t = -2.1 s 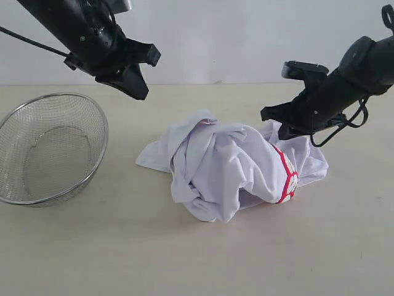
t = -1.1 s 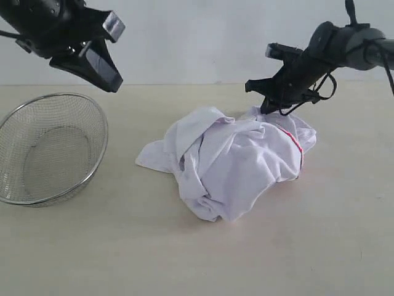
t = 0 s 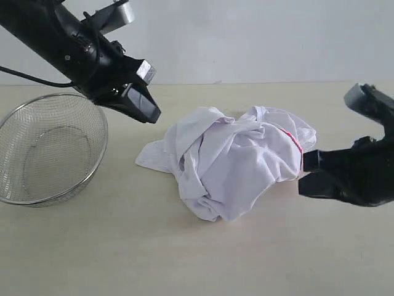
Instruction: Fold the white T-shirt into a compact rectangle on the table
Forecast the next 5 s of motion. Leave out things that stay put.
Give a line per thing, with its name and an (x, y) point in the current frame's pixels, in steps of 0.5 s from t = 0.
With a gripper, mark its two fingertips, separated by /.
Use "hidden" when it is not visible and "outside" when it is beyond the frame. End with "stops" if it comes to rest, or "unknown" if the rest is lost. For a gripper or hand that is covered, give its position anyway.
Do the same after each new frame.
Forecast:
white T-shirt with red lettering: (229, 158) (229, 158) (229, 161) (229, 164) (230, 167) (232, 170) (233, 171) (234, 173) (239, 184) stops
robot's left gripper: (151, 117)/(160, 117) (148, 123)/(175, 119) (142, 154)/(170, 150) (141, 159)/(169, 155) (148, 158)/(160, 156) (166, 181)/(168, 180) (167, 185)/(169, 184) (161, 168)/(163, 168) (158, 156)/(160, 156) (154, 150)/(156, 150) (150, 149)/(152, 149)
robot's right gripper: (300, 185)/(303, 186) (232, 218)/(270, 215) (225, 198)/(238, 197) (235, 207)/(235, 207) (267, 200)/(267, 200) (267, 200)/(267, 200) (267, 200)/(267, 200) (267, 207)/(267, 207) (297, 246)/(297, 246) (335, 242)/(335, 242) (315, 238)/(347, 229)

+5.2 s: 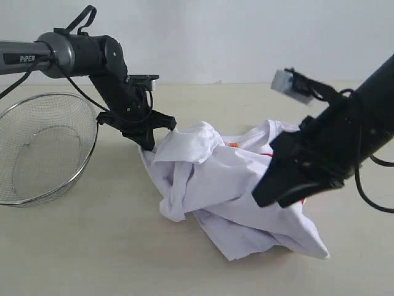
white T-shirt with red lettering: (237, 186) (237, 186) (237, 186) (237, 186) (237, 186) (237, 186) (235, 184) (232, 181) (226, 181) (225, 183) (227, 185)
robot's left gripper: (150, 149)/(152, 149) (144, 141)/(146, 141) (142, 93)/(165, 91) (143, 162)/(167, 164) (173, 157)/(197, 150) (167, 165)/(187, 165) (182, 177)/(202, 180) (144, 83)/(147, 83) (117, 83)/(120, 83) (103, 80)/(138, 81) (139, 60)/(141, 60)
robot's right gripper: (255, 202)/(275, 203) (230, 186)/(251, 183) (257, 167)/(277, 166) (257, 170)/(278, 168) (257, 170)/(278, 168) (256, 168)/(276, 167) (255, 167)/(276, 166) (255, 171)/(276, 170) (255, 172)/(275, 171) (254, 173)/(275, 172) (235, 223)/(253, 219)

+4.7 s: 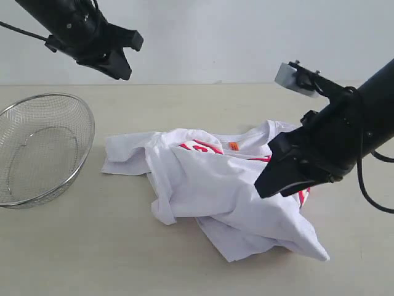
white T-shirt with red lettering: (227, 185) (227, 185) (227, 186) (227, 189) (227, 191) (227, 194) (228, 196) (229, 198) (229, 199) (230, 203) (229, 207)
robot's left gripper: (122, 76)/(131, 76) (138, 73)/(140, 73) (139, 82)/(141, 81) (138, 106)/(140, 106) (138, 106)/(140, 106) (139, 100)/(141, 100) (156, 143)/(157, 143) (188, 140)/(189, 140) (177, 154)/(179, 155) (174, 152)/(175, 153) (169, 150)/(171, 151)
robot's right gripper: (255, 189)/(276, 188) (220, 261)/(240, 246) (216, 249)/(235, 235) (207, 260)/(226, 243) (213, 263)/(227, 250) (226, 267)/(226, 267) (235, 274)/(235, 274) (235, 274)/(235, 274) (236, 274)/(236, 274) outside outside

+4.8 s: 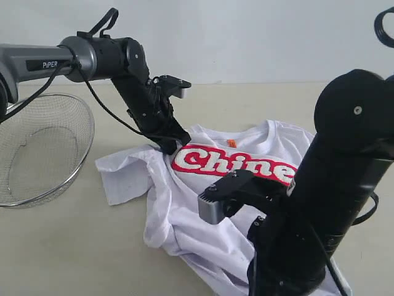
white T-shirt with red lettering: (230, 207) (226, 207) (223, 208) (222, 208) (221, 208) (220, 208) (220, 208) (220, 208) (223, 207) (228, 206) (232, 204)
robot's left gripper: (173, 151)/(174, 152) (168, 150)/(170, 151) (166, 141)/(167, 142) (174, 129)/(176, 130) (174, 113)/(176, 114) (166, 119)/(167, 120) (131, 161)/(133, 161) (144, 133)/(146, 133) (143, 117)/(145, 117) (147, 116)/(149, 116) (147, 116)/(150, 117)
robot's right gripper: outside outside outside outside (247, 220)/(247, 220) (301, 134)/(301, 134) (302, 137)/(302, 137) (306, 152)/(306, 152) (306, 146)/(306, 146) (315, 130)/(315, 130) (324, 124)/(324, 124)

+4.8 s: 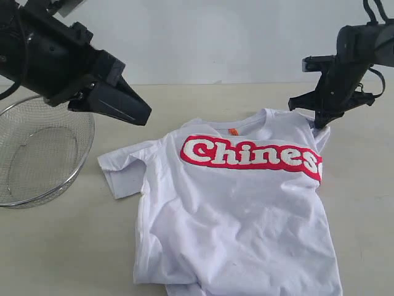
white T-shirt with red lettering: (231, 205) (233, 204) (234, 203) (234, 203) (234, 203) (234, 203) (232, 202) (225, 200) stops
robot's left gripper: (147, 117)/(149, 117) (147, 116)/(149, 116) (140, 125)/(142, 125) (181, 127)/(182, 127) (191, 131)/(193, 132) (181, 140)/(183, 141) (176, 140)/(177, 140) (153, 119)/(154, 120) (172, 93)/(174, 93) (129, 185)/(131, 186) (112, 248)/(116, 250)
robot's right gripper: (319, 126)/(319, 126) (319, 111)/(319, 111) (291, 86)/(291, 86) (274, 143)/(274, 143) (288, 165)/(288, 165) (288, 161)/(288, 161) (288, 161)/(288, 161) (287, 161)/(287, 161) (287, 184)/(287, 184) (289, 191)/(289, 191) (285, 192)/(285, 192)

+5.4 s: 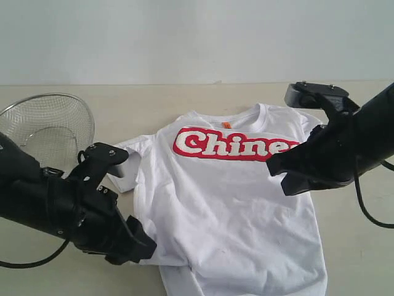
white T-shirt with red lettering: (223, 199) (224, 199) (227, 199) (223, 201) (219, 203) (215, 204) stops
robot's left gripper: (132, 236)/(156, 252) (146, 247)/(160, 257) (174, 253)/(176, 255) (174, 220)/(176, 221) (160, 226)/(162, 227) (143, 246)/(145, 247) (121, 263)/(123, 265) (114, 267)/(117, 270) (110, 270)/(112, 272) (111, 266)/(113, 268) (111, 266)/(113, 268)
robot's right gripper: (284, 190)/(284, 190) (283, 198)/(283, 198) (280, 217)/(280, 217) (280, 233)/(280, 233) (270, 226)/(271, 226) (255, 201)/(255, 201) (251, 207)/(251, 207) (218, 263)/(218, 263) (261, 288)/(297, 275) outside outside

